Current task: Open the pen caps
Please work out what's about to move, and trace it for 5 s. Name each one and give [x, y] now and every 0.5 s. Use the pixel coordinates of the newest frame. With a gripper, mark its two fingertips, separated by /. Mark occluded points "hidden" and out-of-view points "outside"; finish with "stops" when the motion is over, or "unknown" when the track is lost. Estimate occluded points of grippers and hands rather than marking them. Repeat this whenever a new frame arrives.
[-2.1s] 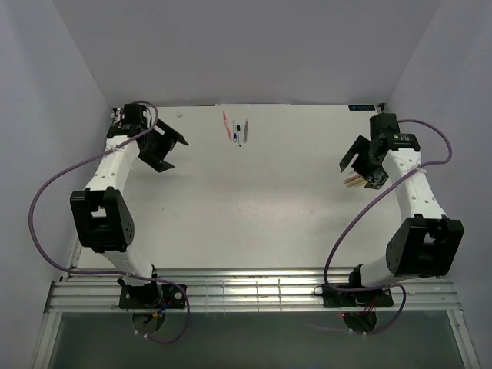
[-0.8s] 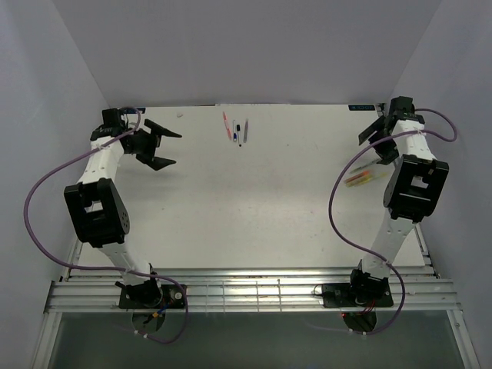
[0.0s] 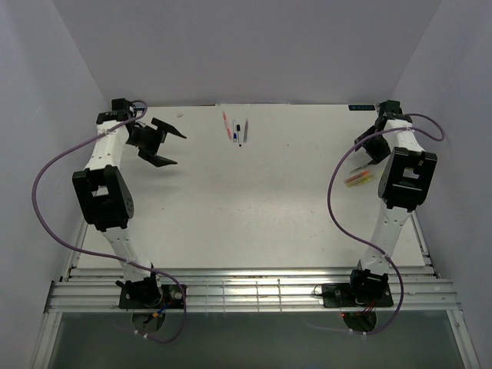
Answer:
slim green pen: [365, 165] [365, 165] [364, 164] [360, 159] [335, 159] [280, 171] [257, 172] [250, 168] [248, 170] [249, 175] [251, 178]
clear cap of green pen: [354, 171] [354, 171] [352, 170] [348, 165] [327, 167] [280, 186] [258, 189] [251, 185] [248, 188] [247, 194] [249, 197]
robot's left gripper: [177, 162]/[185, 139] [175, 156]/[184, 133] [174, 155]/[183, 132] [174, 155]/[185, 133] [166, 160]/[179, 139] [185, 183]/[194, 164] [234, 195]/[247, 184] [245, 191]/[255, 184] [249, 189]/[254, 185] [252, 189]/[252, 189] [253, 194]/[254, 194]
robot's right gripper: [358, 151]/[369, 163] [355, 158]/[366, 169] [356, 160]/[363, 168] [357, 164]/[357, 164] [335, 151]/[336, 151] [278, 176]/[279, 176] [256, 178]/[256, 179] [249, 173]/[249, 173] [246, 177]/[246, 177] stops

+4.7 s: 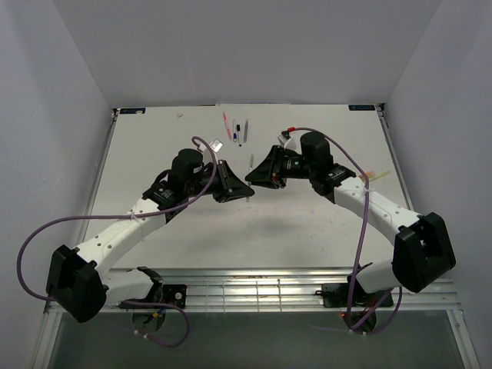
slim green pen: [250, 178] [251, 178] [251, 172] [250, 164] [254, 156] [278, 197] [286, 211] [287, 214] [282, 214] stops
clear cap of green pen: [248, 197] [250, 198] [249, 202] [248, 208] [243, 222] [225, 225] [212, 223] [209, 222] stops
robot's left gripper: [253, 192]/[253, 192] [252, 197]/[255, 194] [253, 199]/[254, 198] [252, 196]/[253, 195] [244, 224]/[245, 223] [227, 223]/[229, 223] [209, 224]/[211, 223] [209, 221]/[211, 221] [206, 221]/[213, 221] [205, 220]/[214, 220] [201, 211]/[214, 211]
robot's right gripper: [245, 177]/[247, 180] [245, 180]/[246, 180] [246, 180]/[246, 181] [246, 175]/[246, 175] [251, 147]/[252, 148] [279, 209]/[280, 209] [283, 212]/[284, 212] [285, 217]/[288, 217] [280, 216]/[287, 217] [277, 215]/[288, 216] [269, 187]/[285, 189]

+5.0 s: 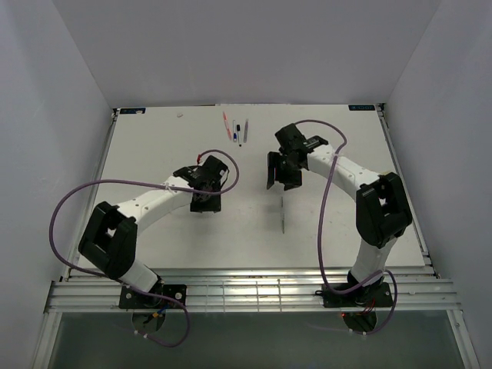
slim yellow pen: [374, 179] [374, 179] [374, 179] [374, 179] [374, 179] [374, 179] [374, 179] [374, 179] [374, 181] [374, 190] [366, 191]
clear cap of yellow pen: hidden [361, 184] [361, 184] [361, 184] [361, 184] [361, 184] [361, 184] [361, 184] [361, 185] [362, 195] [355, 198]
robot's left gripper: [201, 211]/[214, 210] [221, 182]/[235, 183] [208, 178]/[221, 178] [214, 182]/[226, 182] [216, 185]/[228, 185] [217, 188]/[229, 187] stops
robot's right gripper: [269, 187]/[284, 188] [315, 149]/[325, 156] [372, 151]/[380, 160] [375, 162]/[385, 170] [382, 165]/[390, 174] [383, 168]/[391, 176] [381, 173]/[387, 180] [380, 175]/[385, 180] [383, 178]/[386, 182] [387, 186]/[387, 187] [378, 192]/[379, 192]

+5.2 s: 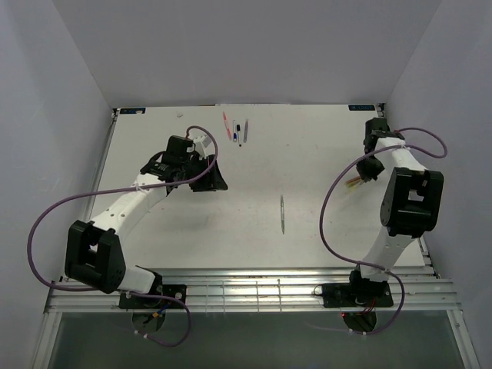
slim yellow pen: [357, 185] [275, 176] [256, 187] [251, 184] [251, 185] [251, 185] [252, 185] [251, 177] [251, 162] [278, 187] [294, 197]
clear cap of yellow pen: [347, 193] [275, 189] [258, 202] [254, 201] [253, 202] [253, 203] [252, 205] [252, 201] [243, 199] [217, 205] [203, 215]
robot's left gripper: [216, 188]/[227, 187] [232, 180]/[239, 175] [244, 199]/[249, 194] [252, 202]/[257, 198] [253, 203]/[258, 199] [255, 203]/[258, 201] [255, 203]/[256, 202] [256, 201]/[257, 200] [251, 206]/[253, 206] [225, 202]/[226, 202] [190, 220]/[192, 220]
robot's right gripper: [365, 180]/[366, 180] [272, 166]/[273, 166] [250, 173]/[251, 174] [248, 170]/[249, 170] [249, 171]/[249, 172] [248, 172]/[249, 172] [244, 175]/[248, 178] [242, 182]/[243, 183] [239, 143]/[240, 144] [269, 185]/[270, 185] [290, 199]/[292, 199]

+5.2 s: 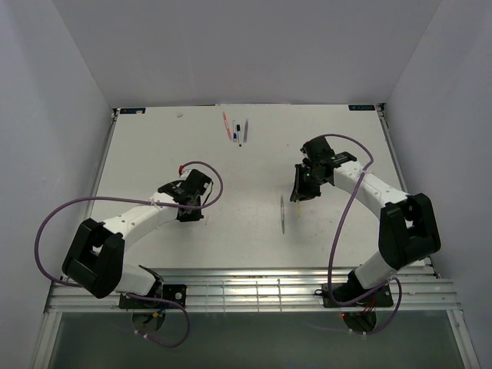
slim yellow pen: [298, 198] [300, 199] [299, 202] [298, 204] [295, 206] [292, 207] [293, 210] [296, 210] [298, 210] [294, 210] [292, 210]
robot's left gripper: [190, 218]/[192, 218] [197, 219]/[199, 219] [200, 222]/[202, 222] [199, 222]/[204, 222] [198, 222]/[206, 221] [198, 223]/[207, 222] [196, 228]/[207, 226] [201, 208]/[213, 205] [206, 190]/[227, 185] [213, 187]/[236, 182] [207, 183]/[229, 179]
robot's right gripper: [292, 199]/[294, 200] [295, 201]/[296, 201] [293, 206]/[295, 206] [293, 207]/[295, 207] [290, 211]/[292, 211] [289, 208]/[292, 209] [290, 209]/[294, 209] [293, 197]/[302, 198] [335, 160]/[356, 171] [354, 165]/[372, 179] [361, 174]/[370, 182]

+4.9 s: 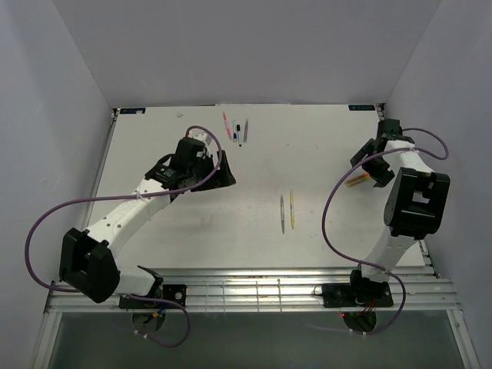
thick yellow highlighter: [361, 181] [362, 182] [362, 182] [364, 184] [367, 189] [335, 195] [281, 194] [264, 198] [254, 200] stops
robot's left gripper: [212, 185]/[234, 181] [205, 183]/[226, 178] [204, 184]/[225, 180] [204, 184]/[225, 179] [206, 187]/[225, 182] [213, 192]/[229, 185] [225, 185]/[238, 174] [240, 191]/[252, 181] [246, 191]/[254, 184] [250, 189]/[253, 187] [250, 192]/[253, 190]
robot's right gripper: [356, 170]/[374, 185] [361, 176]/[369, 183] [359, 180]/[367, 187] [362, 181]/[366, 186] [365, 187]/[366, 188] [363, 183]/[365, 184] [278, 189]/[280, 189] [256, 202]/[257, 202] [252, 201]/[253, 201] [249, 199]/[250, 199] [249, 203]/[250, 203]

